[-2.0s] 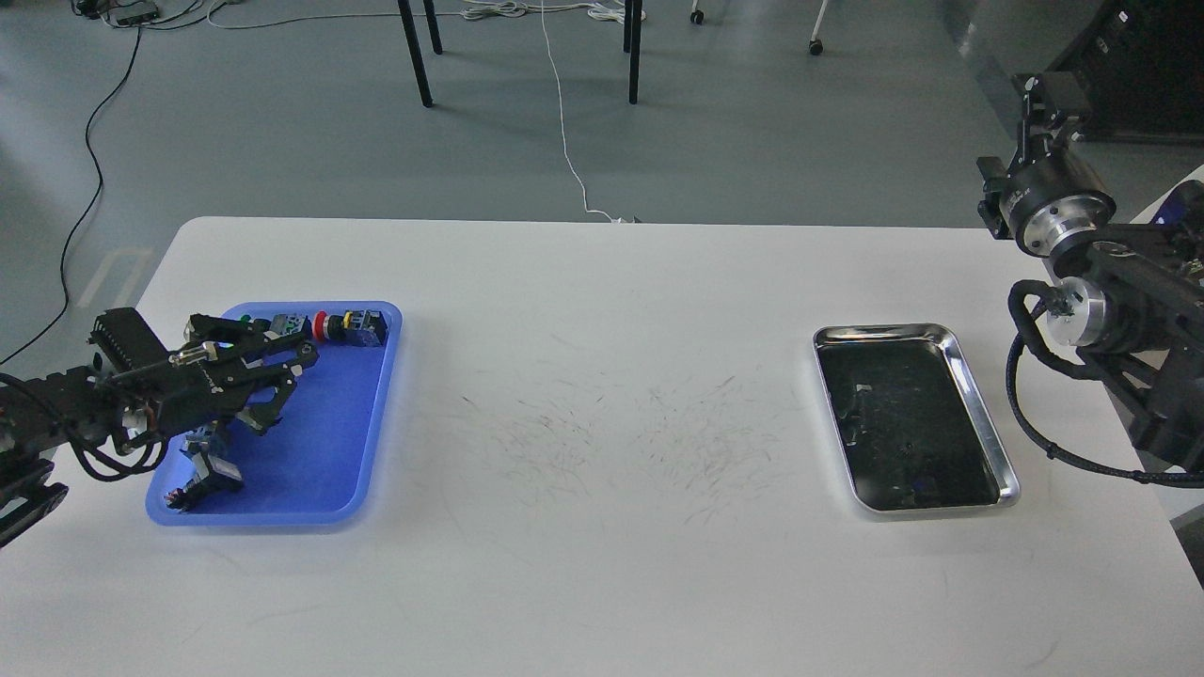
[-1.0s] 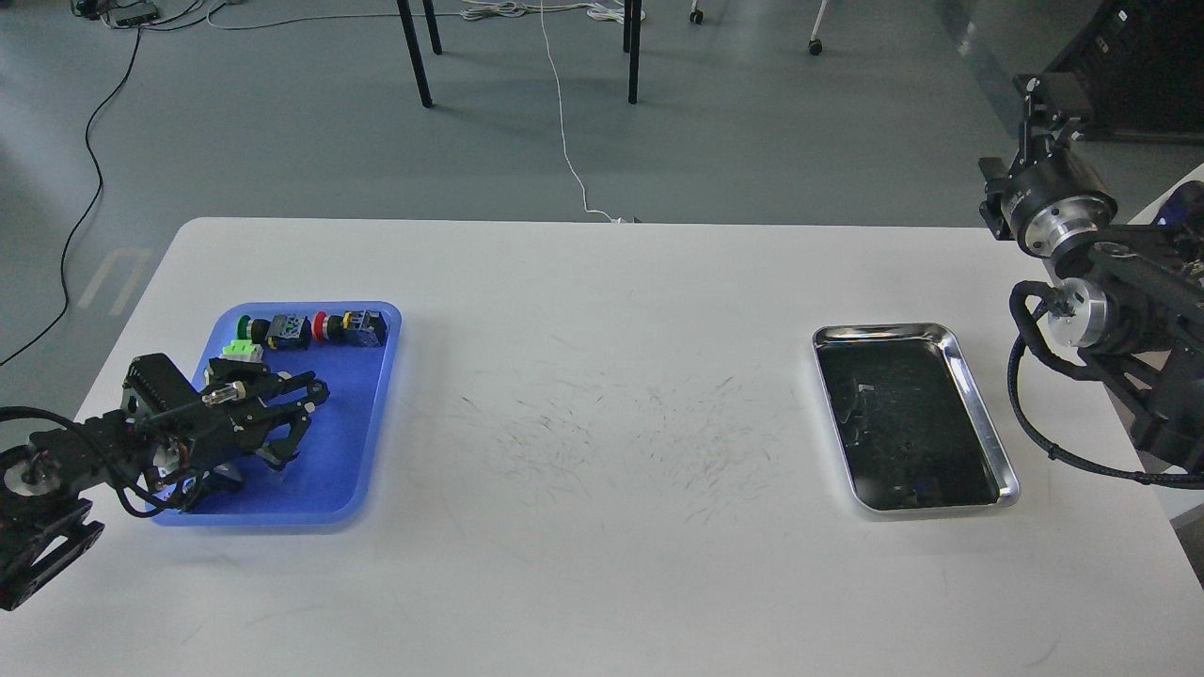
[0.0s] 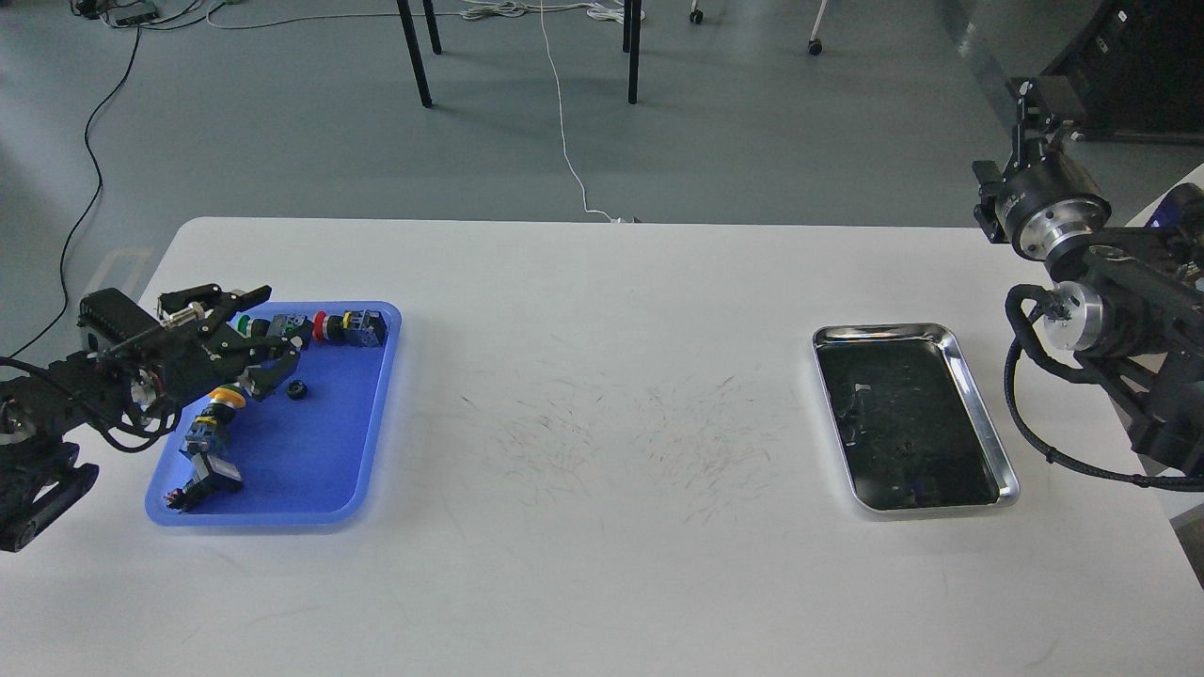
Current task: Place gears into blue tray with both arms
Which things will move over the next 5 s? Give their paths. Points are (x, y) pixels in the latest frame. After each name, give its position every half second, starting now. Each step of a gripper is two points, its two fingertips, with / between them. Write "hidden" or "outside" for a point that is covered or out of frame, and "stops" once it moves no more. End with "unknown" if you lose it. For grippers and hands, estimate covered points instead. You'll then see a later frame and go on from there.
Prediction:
robot's left gripper: (313, 337)/(269, 302) (275, 134)/(207, 119) (249, 44)/(218, 92) (236, 52)/(234, 118) (223, 64)/(252, 138) (231, 96)/(272, 169) (232, 108)/(273, 180) (226, 107)/(268, 179) (225, 108)/(266, 180) stops
robot's right gripper: (1013, 80)/(981, 156) (968, 100)/(957, 171) (891, 163)/(915, 214) (857, 226)/(912, 221) (855, 316)/(907, 277) (890, 398)/(928, 345) (912, 454)/(945, 410) (887, 457)/(914, 420) (901, 465)/(922, 436) (898, 458)/(916, 434) (890, 462)/(911, 432)

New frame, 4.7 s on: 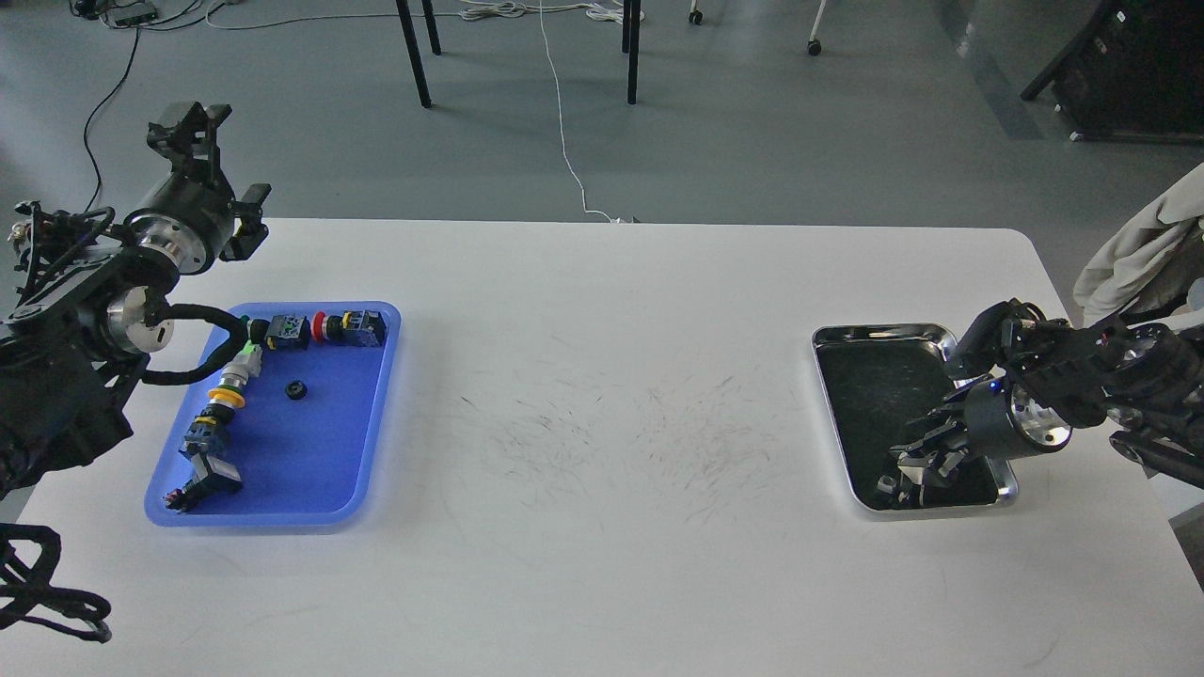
small black gear: (901, 457) (901, 457) (901, 457) (903, 449) (842, 387) (743, 317) (659, 316) (606, 327) (598, 359) (571, 396) (568, 421)
robot's left gripper: (217, 113)/(258, 185) (216, 112)/(257, 184) (212, 116)/(253, 188) (208, 118)/(249, 189) (195, 114)/(237, 186) (187, 115)/(242, 185) (230, 108)/(284, 179) (227, 113)/(280, 183) (208, 108)/(263, 179) (193, 105)/(249, 177) (175, 102)/(232, 174)
robot's right gripper: (894, 461)/(911, 438) (897, 459)/(918, 426) (902, 458)/(912, 442) (908, 449)/(909, 447) (851, 362)/(851, 362) (742, 309)/(742, 308) (654, 311)/(654, 311) (604, 332)/(604, 331) (597, 359)/(598, 358) (571, 399)/(571, 398) (567, 426)/(568, 421)

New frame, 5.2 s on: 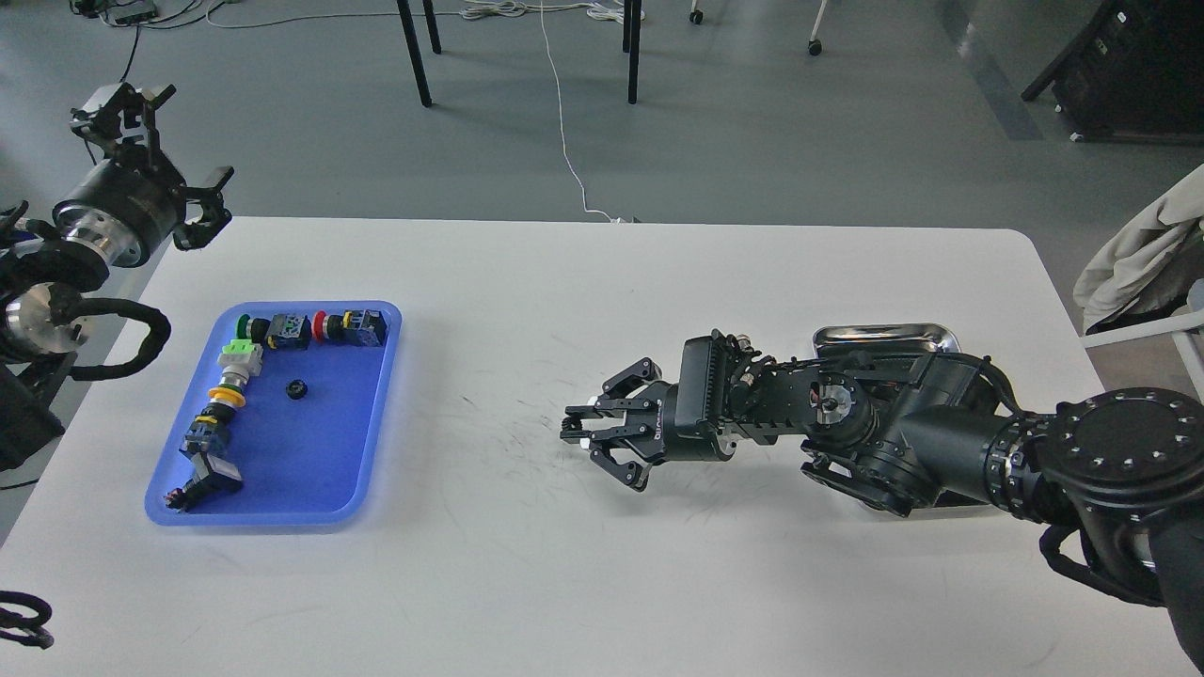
robot's left gripper: (163, 96)/(221, 170) (134, 90)/(195, 165) (139, 102)/(198, 176) (247, 119)/(281, 196) (308, 126)/(303, 197) (238, 36)/(232, 111) (335, 135)/(317, 196) (421, 345)/(374, 344) (500, 451)/(455, 419) (587, 473)/(547, 417) (618, 467)/(582, 412)
robot's right gripper: (568, 446)/(573, 417) (564, 445)/(580, 385) (562, 232)/(613, 202) (694, 119)/(748, 133) (832, 118)/(871, 162) (866, 109)/(888, 168) (901, 97)/(895, 167) (895, 110)/(889, 179) (916, 107)/(906, 177) (917, 111)/(907, 182) (924, 114)/(913, 184)

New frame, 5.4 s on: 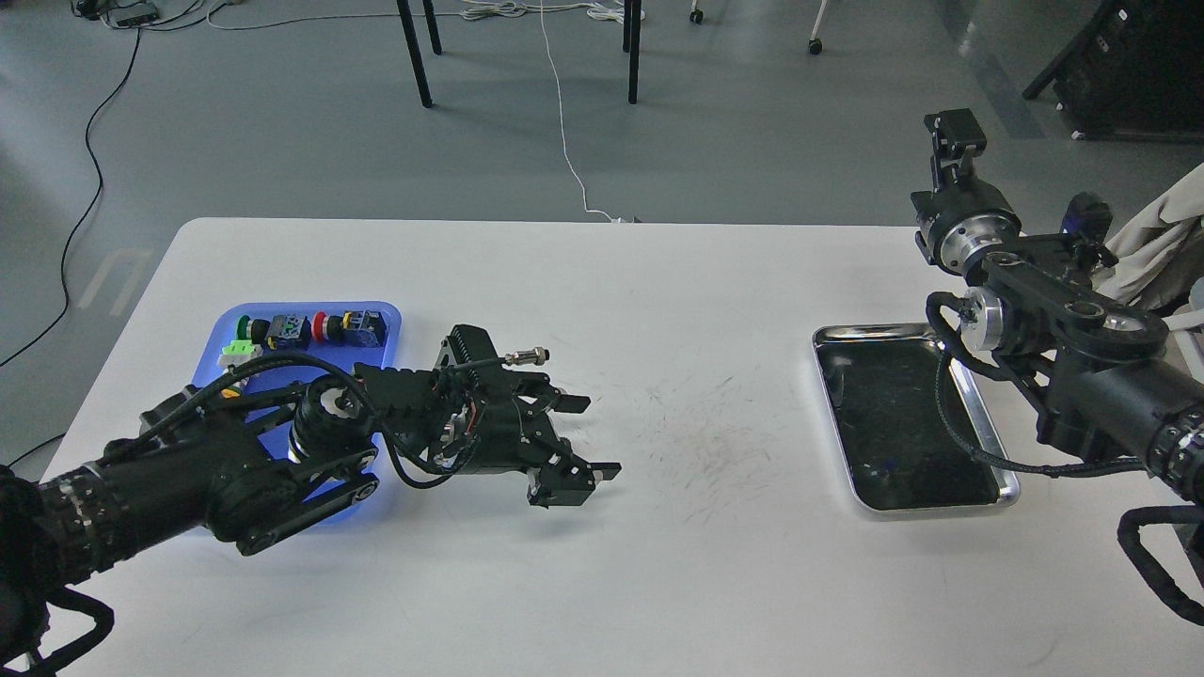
small black gear: (561, 446) (561, 446) (561, 446) (561, 446) (558, 441) (548, 438) (488, 401) (367, 347) (274, 401) (284, 432) (286, 435)
robot's left gripper: (618, 467)/(589, 410) (612, 457)/(591, 408) (591, 469)/(573, 422) (567, 460)/(558, 435) (554, 465)/(545, 443) (543, 457)/(541, 451) (494, 412)/(492, 406) (326, 326)/(323, 320) (284, 401)/(281, 395) (283, 437)/(279, 430) (294, 444)/(285, 429)

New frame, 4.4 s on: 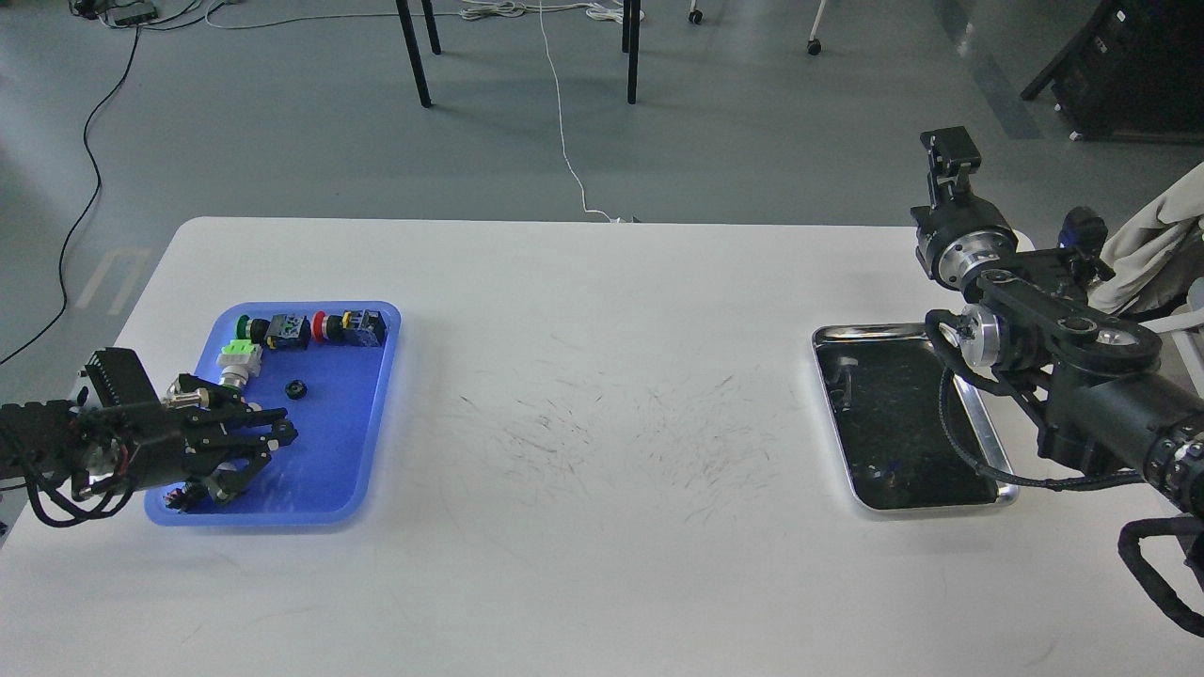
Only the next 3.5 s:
robot's left gripper: (290, 433)/(286, 426) (292, 441)/(287, 432) (299, 445)/(285, 421) (301, 366)/(271, 331) (271, 201)/(208, 193) (306, 120)/(269, 156) (282, 90)/(303, 163) (276, 93)/(330, 164)
robot's right gripper: (928, 134)/(917, 203) (928, 134)/(917, 202) (928, 136)/(917, 204) (929, 135)/(918, 204) (933, 126)/(922, 195) (915, 103)/(900, 172) (912, 95)/(877, 168) (933, 82)/(877, 152)

